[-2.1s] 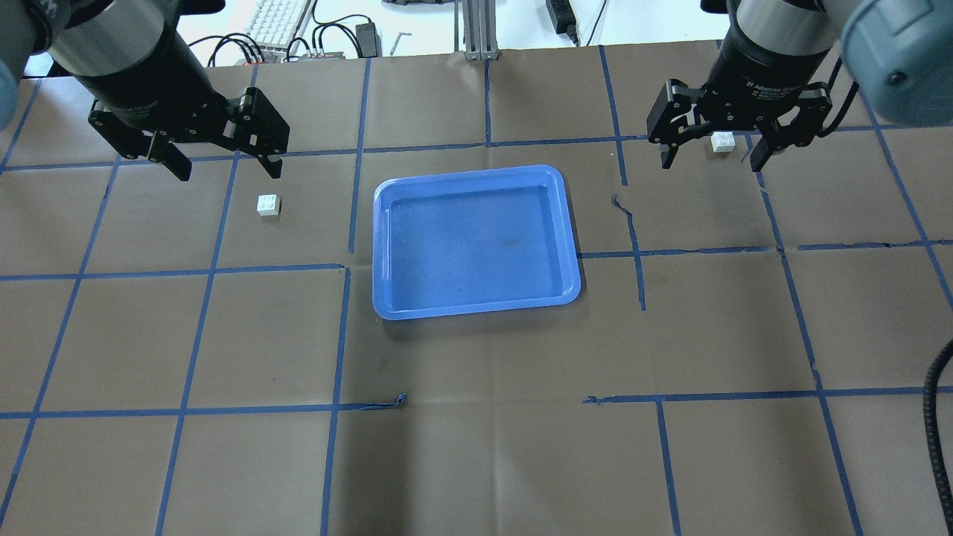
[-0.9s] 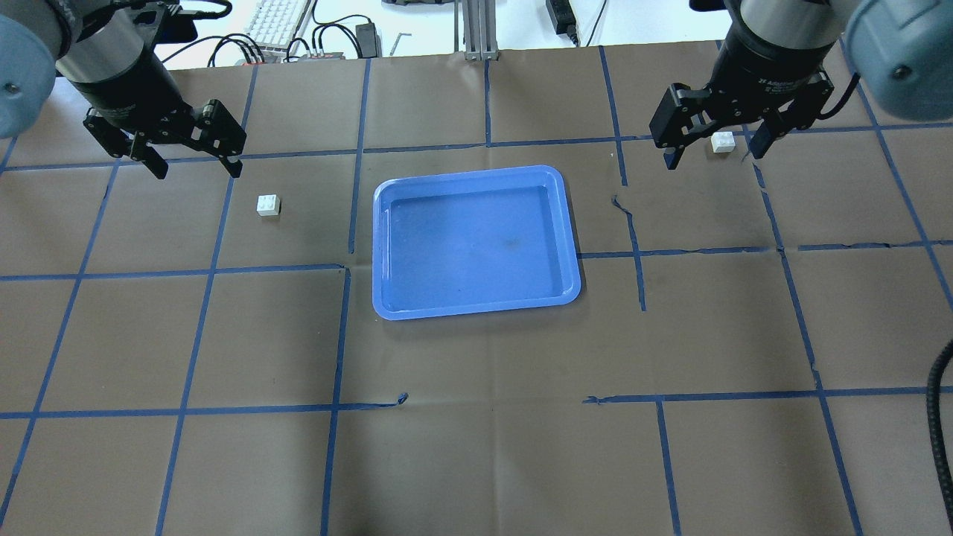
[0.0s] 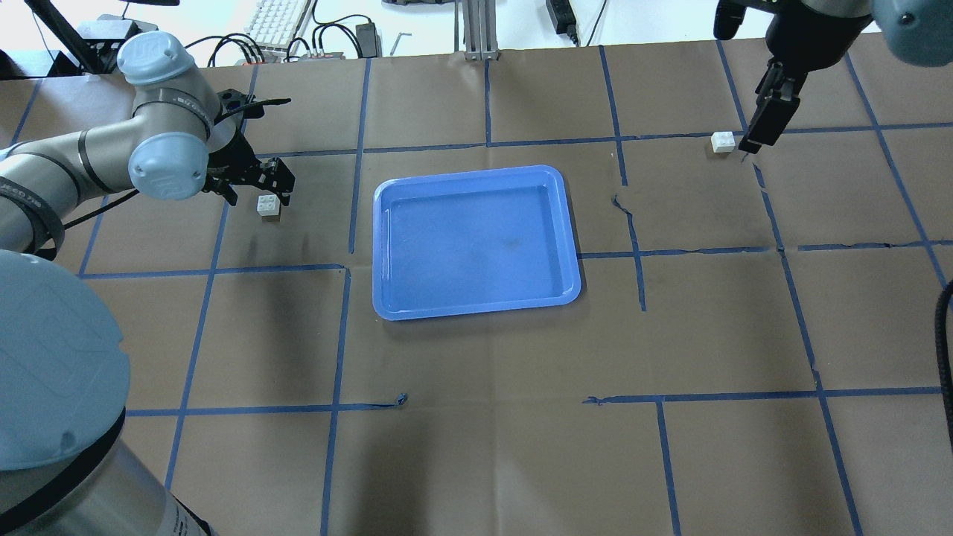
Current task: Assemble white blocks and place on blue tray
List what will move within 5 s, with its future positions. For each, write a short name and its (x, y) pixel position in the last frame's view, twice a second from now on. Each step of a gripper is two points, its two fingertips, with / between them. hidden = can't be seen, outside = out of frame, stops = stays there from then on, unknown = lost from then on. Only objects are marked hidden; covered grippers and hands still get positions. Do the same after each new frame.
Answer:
white block: (268, 205) (268, 205) (269, 203) (311, 191) hidden hidden (463, 245) (462, 252) (462, 259) stops
white block: (722, 141) (722, 141) (722, 141) (722, 141) (722, 141) (722, 141) (723, 138) (726, 131) (729, 124) (728, 117) (681, 139)
robot's left gripper: (236, 199)/(284, 199) (247, 206)/(291, 206) (261, 203)/(279, 204) (284, 186)/(302, 190) (405, 204)/(418, 216) (452, 223)/(458, 240) (456, 238)/(455, 256) (456, 250)/(455, 268) (455, 224)/(452, 268) (411, 188)/(411, 241) (334, 178)/(351, 237)
robot's right gripper: (745, 147)/(762, 96) (796, 83)/(786, 34) (803, 70)/(788, 24) (782, 98)/(765, 55) (750, 129)/(739, 88) (733, 150)/(723, 112) (732, 155)/(722, 118) (727, 147)/(723, 131) (732, 137)/(728, 122) (737, 123)/(732, 108) (690, 148)/(683, 131)

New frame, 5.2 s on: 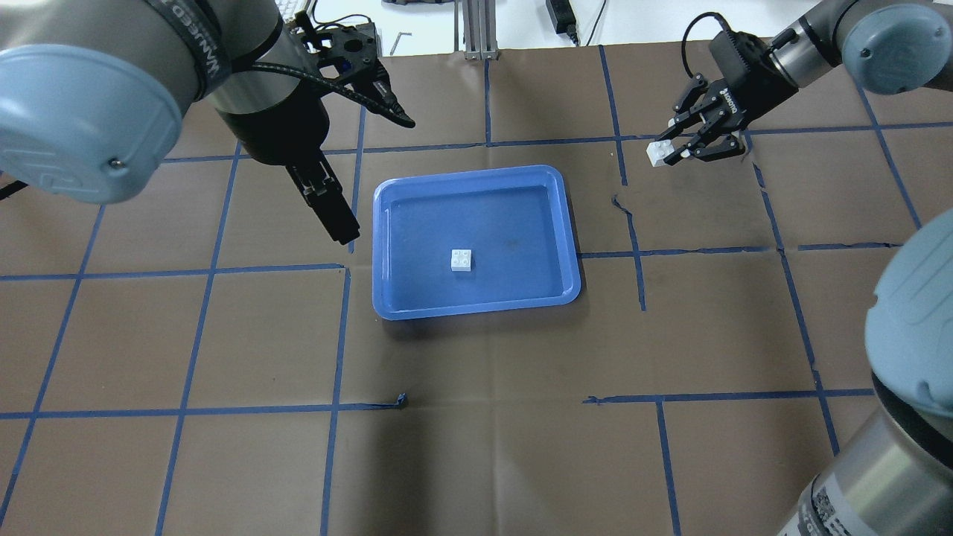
white block: (658, 152) (592, 183) (526, 214) (495, 233) (488, 244) (482, 252) (480, 259) stops
robot's left gripper: (317, 180)/(349, 234) (246, 168)/(319, 184) (221, 159)/(299, 156) (211, 162)/(290, 157) stops
robot's right gripper: (665, 161)/(658, 144) (583, 195)/(578, 177) (513, 228)/(511, 210) (497, 244)/(497, 226) (488, 255)/(488, 237) (483, 260)/(483, 243) (482, 269)/(482, 251) stops

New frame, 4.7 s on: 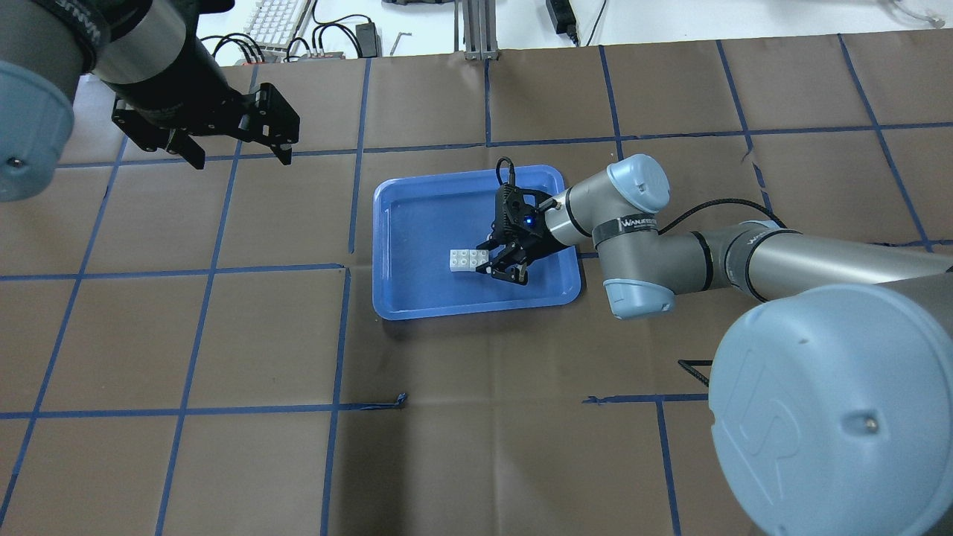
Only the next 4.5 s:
robot's right gripper: (480, 269)/(481, 251) (481, 270)/(481, 250) (482, 276)/(485, 235) (483, 248)/(488, 202) (497, 200)/(508, 154) (567, 174)/(591, 133) (648, 148)/(708, 127) (667, 131)/(745, 125) (658, 130)/(738, 127) (655, 133)/(735, 129)

